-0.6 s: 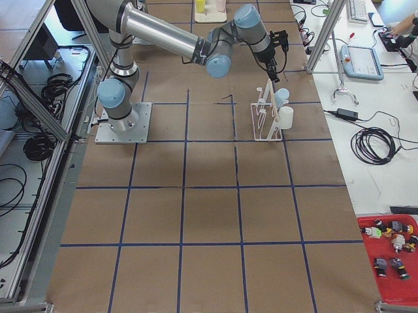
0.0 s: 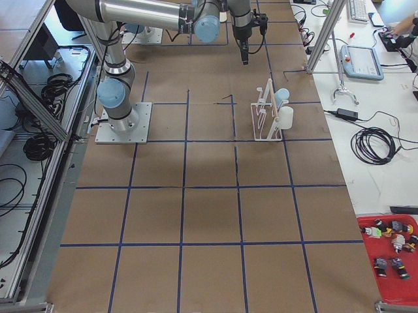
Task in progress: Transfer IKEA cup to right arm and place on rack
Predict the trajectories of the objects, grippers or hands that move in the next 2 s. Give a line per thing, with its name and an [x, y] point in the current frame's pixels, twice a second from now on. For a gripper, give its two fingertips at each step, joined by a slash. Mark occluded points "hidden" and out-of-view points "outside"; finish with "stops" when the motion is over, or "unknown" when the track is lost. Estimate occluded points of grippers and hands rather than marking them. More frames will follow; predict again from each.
robot's right gripper: [247, 50]/[247, 64] [227, 41]/[227, 54] [221, 37]/[222, 50] stops

